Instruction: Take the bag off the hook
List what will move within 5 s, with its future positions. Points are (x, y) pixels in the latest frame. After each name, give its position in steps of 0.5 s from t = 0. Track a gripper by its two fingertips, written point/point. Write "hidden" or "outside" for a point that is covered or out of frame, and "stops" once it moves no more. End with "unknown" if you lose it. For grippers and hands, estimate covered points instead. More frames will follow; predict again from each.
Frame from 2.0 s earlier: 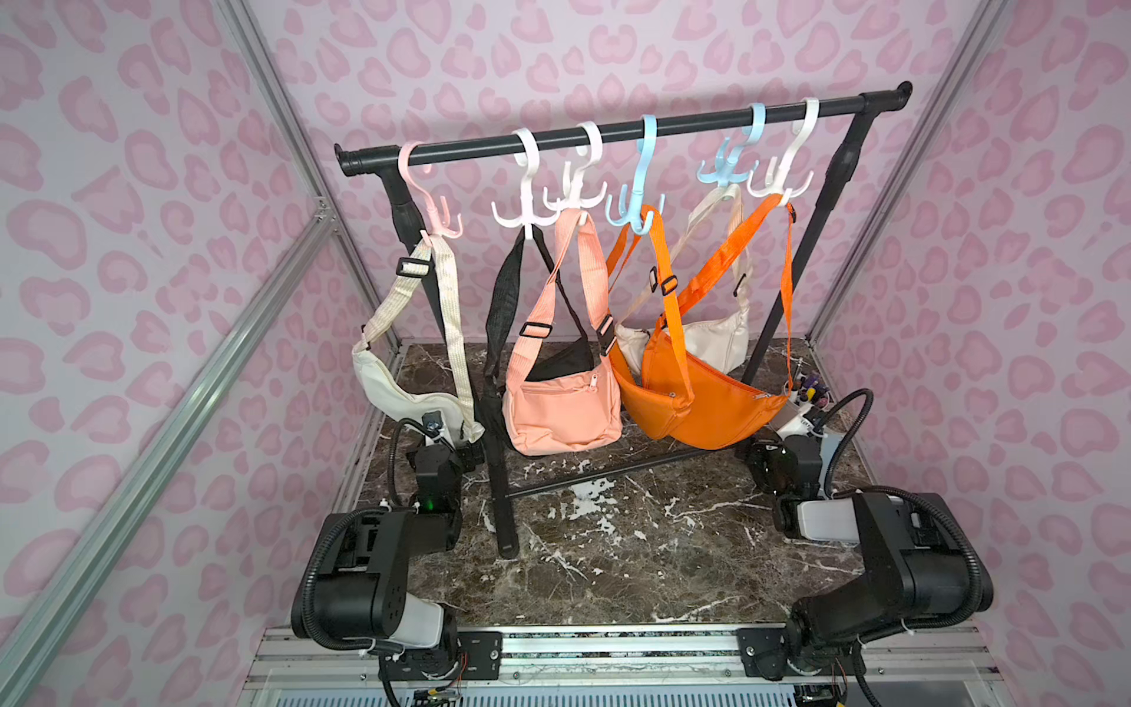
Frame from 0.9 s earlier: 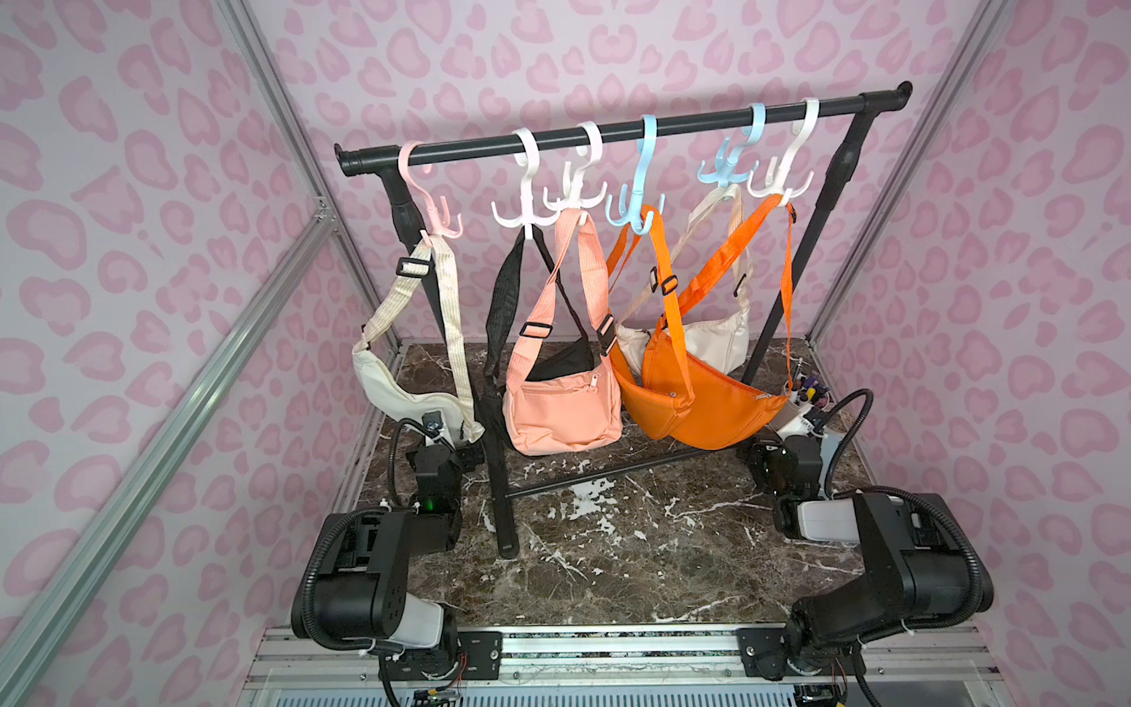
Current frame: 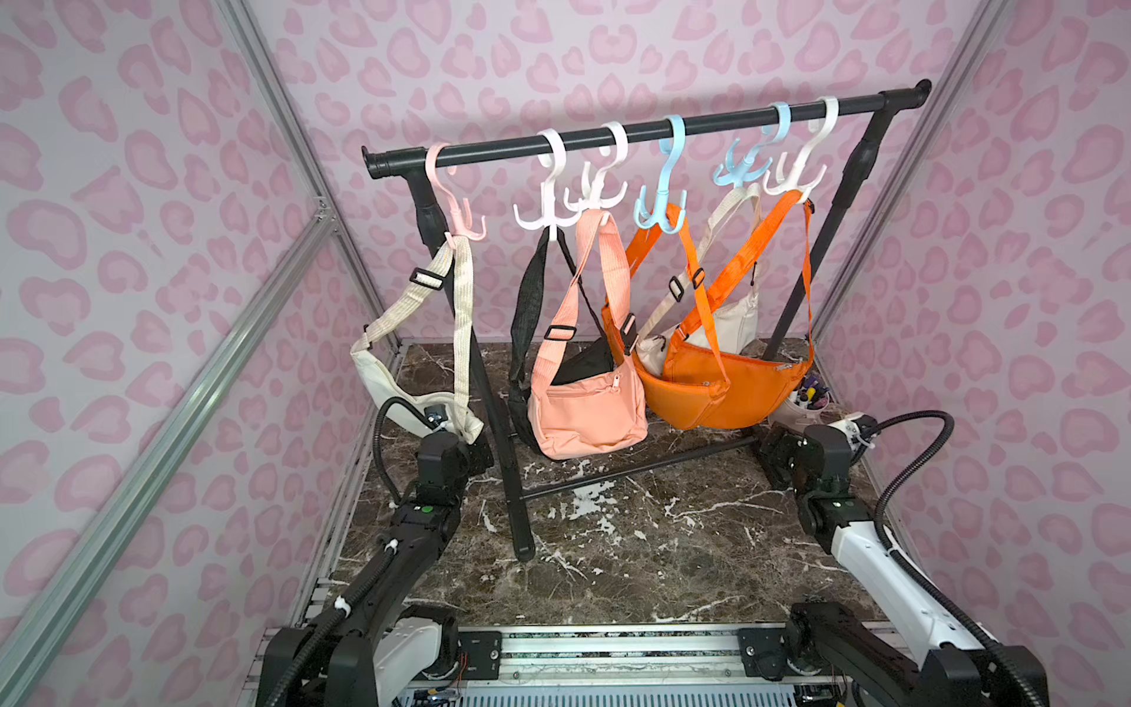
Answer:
black garment rack: (645, 300) (645, 300) (645, 300) (645, 300) (645, 300) (645, 300) (645, 300) (642, 300) (632, 300) (625, 298) (605, 290)
orange crescent bag: (739, 369) (749, 382) (745, 379) (749, 380) (747, 380) (749, 380) (753, 380) (747, 377) (732, 376) (722, 376) (708, 374)
white crescent bag: (709, 320) (712, 330) (707, 329) (709, 329) (709, 329) (709, 329) (709, 329) (706, 329) (699, 326) (694, 325) (683, 321)
robot's left gripper: (442, 441)/(481, 432) (467, 483)/(503, 471) (488, 501)/(522, 492) (492, 526)/(529, 513) (495, 521)/(522, 513) (479, 470)/(502, 464) (478, 432)/(502, 429) (476, 410)/(499, 406) (473, 397)/(493, 393) (465, 386)/(475, 383) (453, 372)/(460, 370)
robot's right gripper: (775, 423)/(813, 439) (797, 416)/(838, 435) (803, 373)/(847, 389) (793, 350)/(837, 364) (819, 320)/(854, 332) (829, 311)/(847, 319) (833, 293)/(847, 299) (797, 299)/(809, 301) (774, 299)/(786, 299) (766, 299)/(778, 299) (754, 298)/(765, 296)

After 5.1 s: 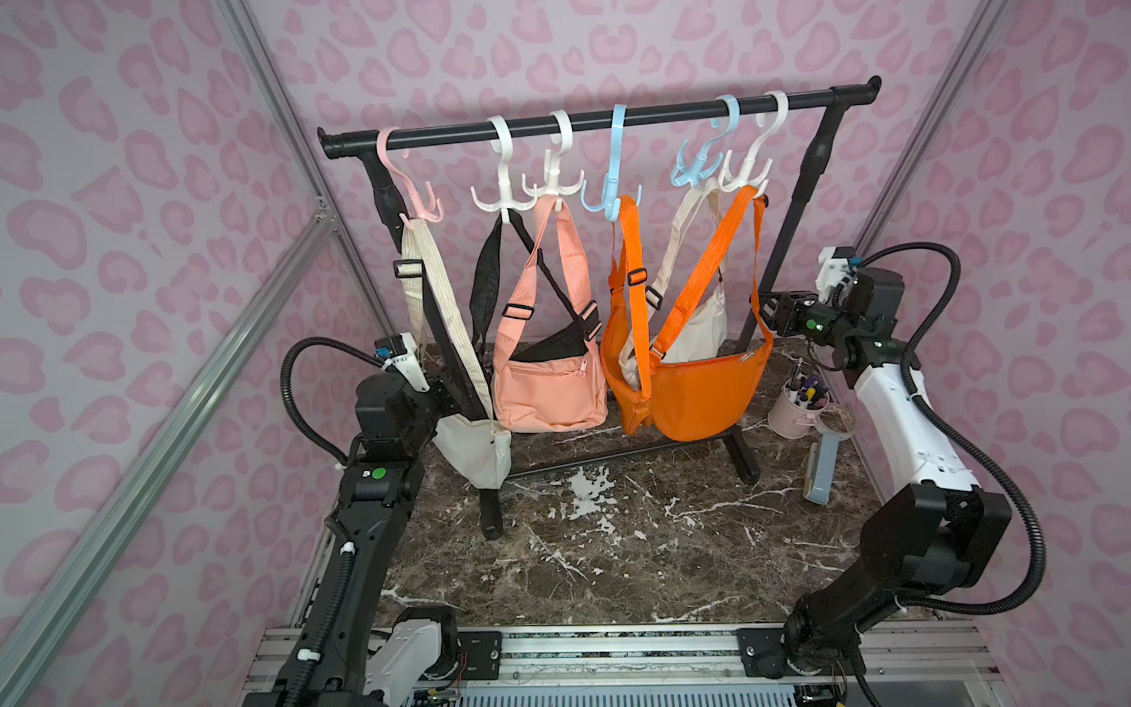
black garment rack: (601, 288) (591, 276) (582, 265) (576, 249) stops
orange crescent bag: (705, 373) (693, 368) (682, 363) (670, 351) stops
white crescent bag: (680, 320) (673, 315) (666, 311) (657, 306) stops
robot's left gripper: (449, 367)/(457, 365) (442, 343)/(446, 342) (446, 319)/(447, 319) (448, 300)/(449, 300) (442, 302)/(457, 296) (422, 310)/(443, 302) (389, 315)/(412, 304) (404, 312)/(430, 306) (505, 299)/(532, 303) (584, 286)/(610, 295) (618, 277)/(643, 286)
robot's right gripper: (750, 297)/(761, 296) (730, 298)/(740, 297) (726, 292)/(735, 292) (723, 284)/(733, 284) (722, 283)/(732, 283) (741, 281)/(752, 282) (754, 282)/(766, 283) (753, 296)/(766, 294) (748, 303)/(763, 301) (748, 304)/(762, 301) (740, 304)/(754, 301)

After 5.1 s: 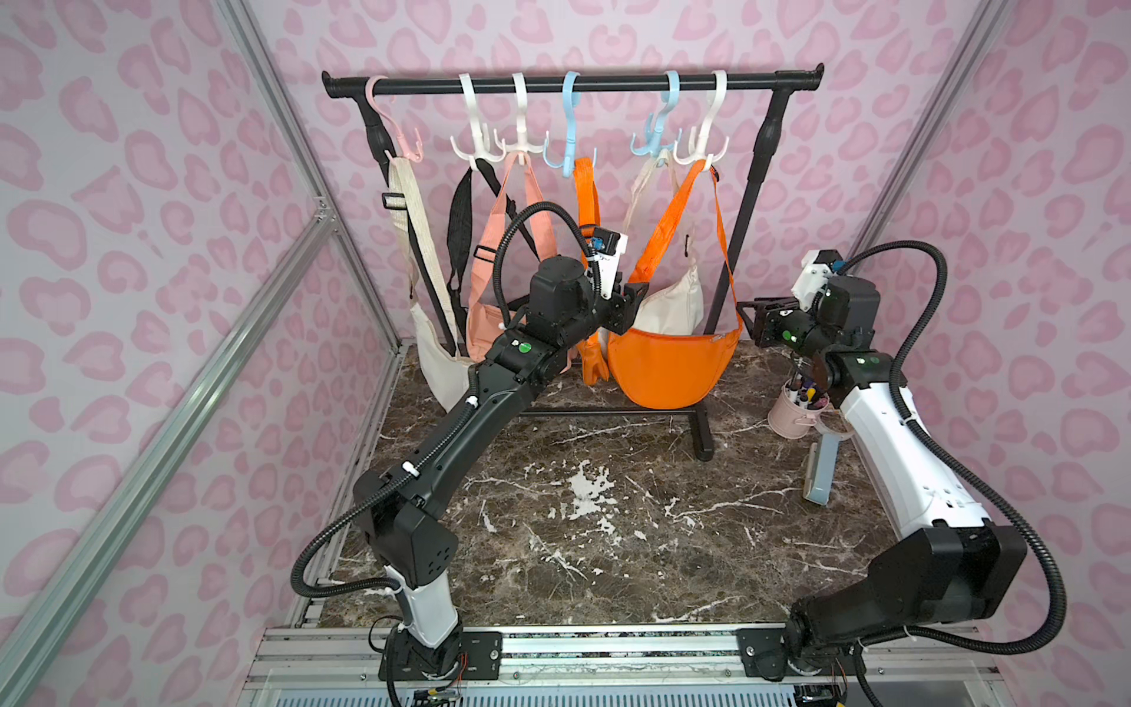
orange crescent bag: (672, 343) (671, 342) (671, 340) (675, 337) (679, 331) (681, 329) (688, 366) (698, 421) (716, 476) (731, 503) (730, 502)
robot's left gripper: (622, 275)/(646, 285) (628, 271)/(655, 284) (626, 277)/(652, 288) (637, 279)/(638, 279) (640, 265)/(641, 265) (639, 260)/(640, 260) (639, 289)/(640, 289) (660, 358)/(661, 358) (682, 431)/(683, 431) (690, 453)/(691, 453) (699, 457)/(700, 457)
robot's right gripper: (737, 304)/(752, 301) (726, 301)/(741, 298) (726, 298)/(733, 296) (732, 295)/(732, 295) (741, 278)/(741, 278) (747, 273)/(747, 273) (747, 299)/(748, 299) (774, 365)/(775, 365) (823, 445)/(823, 445) (847, 463)/(847, 463) (836, 452)/(837, 452)

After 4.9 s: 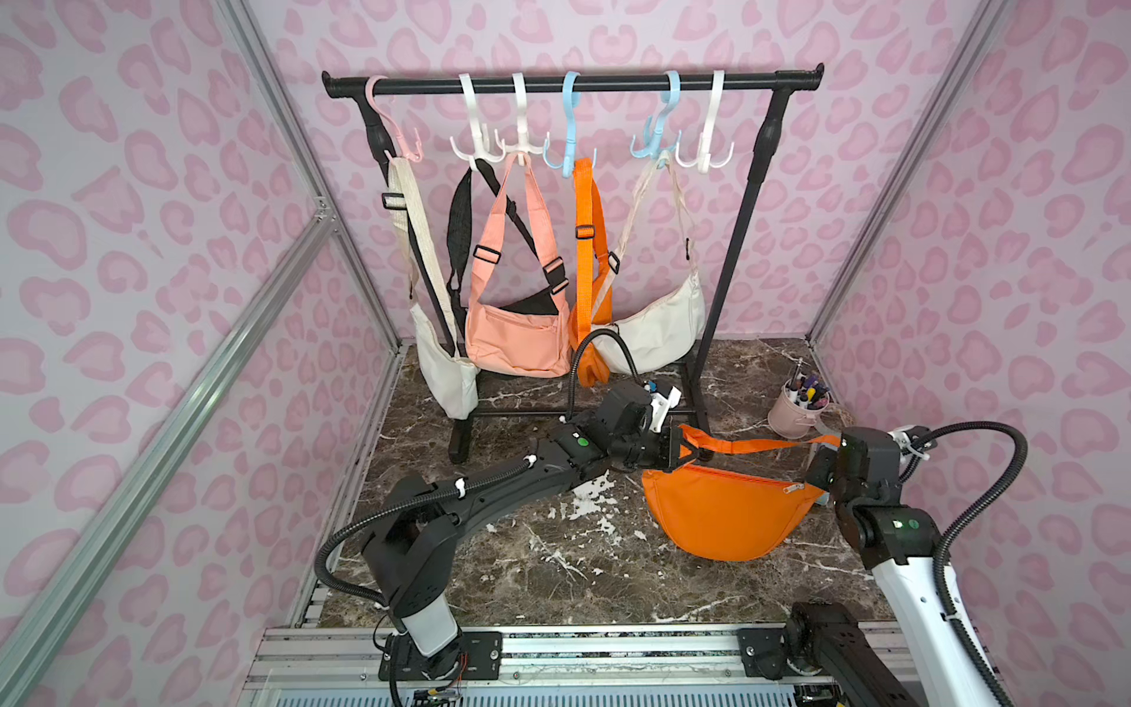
orange crescent bag: (730, 502) (728, 500) (733, 507) (750, 527) (748, 526) (744, 525) stops
robot's left gripper: (697, 454)/(698, 454) (702, 463)/(703, 463) (692, 469)/(693, 468) (696, 472)/(697, 471) (700, 457)/(709, 452) (687, 449)/(707, 441) (665, 451)/(694, 450) (627, 454)/(659, 461) (618, 427)/(648, 438) (629, 378)/(660, 389) (626, 318)/(662, 328)
robot's right gripper: (837, 454)/(837, 454) (828, 452)/(828, 453) (806, 450)/(806, 450) (810, 448)/(810, 448) (806, 440)/(815, 445) (806, 425)/(829, 439) (791, 398)/(817, 408) (752, 369)/(779, 373) (718, 349)/(738, 347) (701, 323)/(717, 321) (702, 292)/(719, 290)

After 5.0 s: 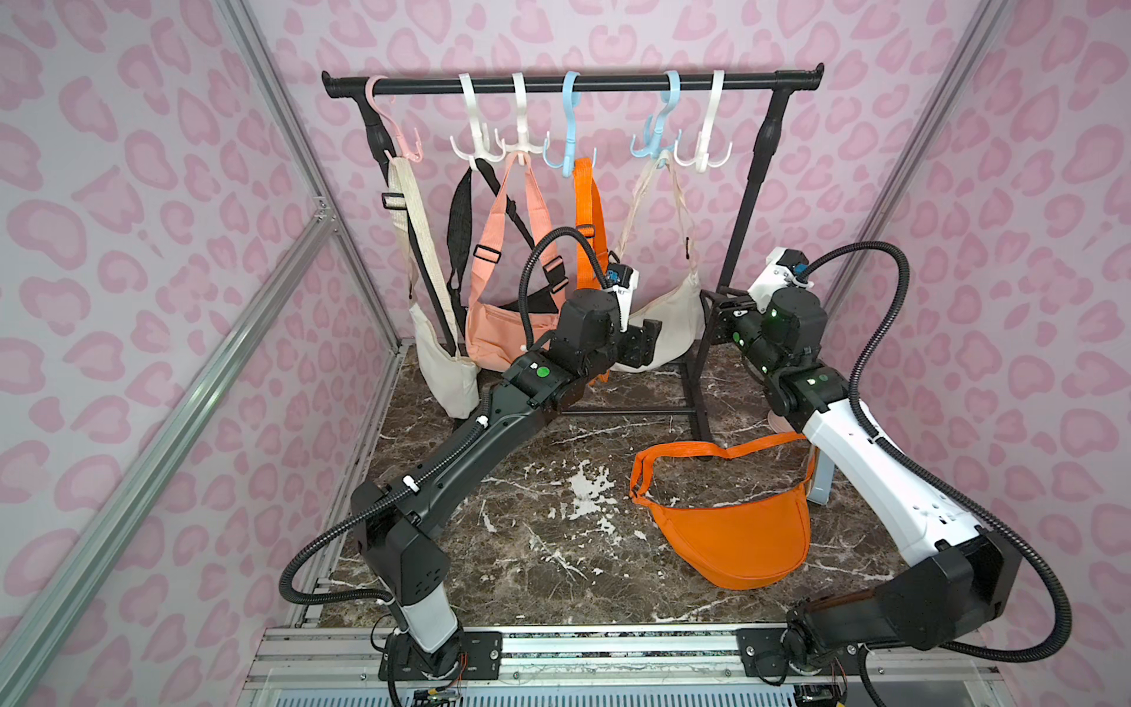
robot's left gripper: (624, 315)/(660, 324) (589, 290)/(624, 294) (581, 281)/(616, 286) (583, 293)/(616, 301) (590, 284)/(618, 292) (593, 283)/(607, 287) (597, 272)/(598, 272) (596, 266)/(597, 266) (597, 246)/(599, 246) (608, 235)/(609, 235) (624, 219)/(625, 219)
robot's right gripper: (702, 292)/(719, 289) (695, 269)/(711, 266) (686, 261)/(702, 256) (670, 263)/(687, 257) (668, 259)/(684, 253) (672, 252)/(684, 248) (682, 241)/(682, 241) (686, 234)/(687, 234) (691, 226)/(692, 226) stops

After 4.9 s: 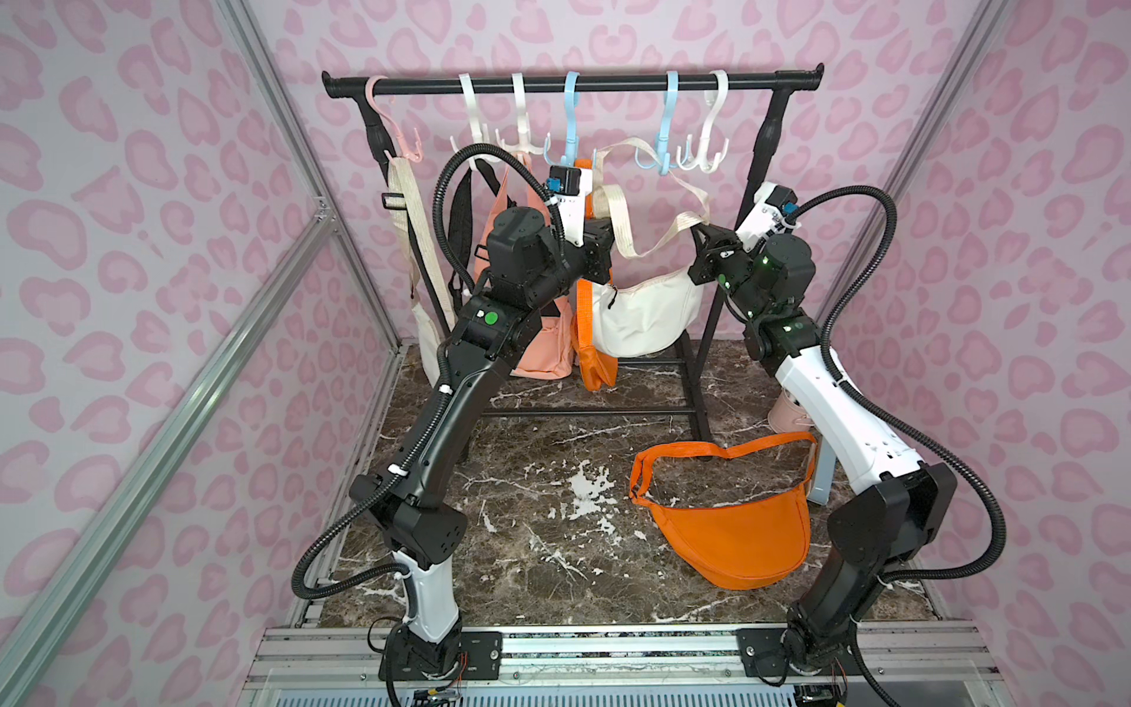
white crescent bag: (647, 292) (664, 299) (655, 291) (646, 284) (642, 274) (663, 260) (687, 270) (691, 341) (691, 426) (709, 479) (720, 512)
robot's left gripper: (619, 222)/(620, 222) (626, 218)/(627, 219) (638, 204)/(639, 205) (660, 184)/(660, 185) (661, 169)/(662, 170) (660, 160)/(661, 161) (663, 177)/(664, 178) (668, 294)/(669, 295) (644, 387)/(645, 388) (653, 431)/(654, 432) (655, 468)/(656, 469)
robot's right gripper: (691, 223)/(692, 223) (716, 224)/(716, 224) (711, 221)/(711, 221) (699, 226)/(699, 226) (696, 203)/(696, 203) (711, 172)/(712, 173) (739, 162)/(739, 162) (750, 251)/(751, 251) (758, 341)/(758, 341) (782, 404)/(783, 404) (798, 443)/(798, 443)

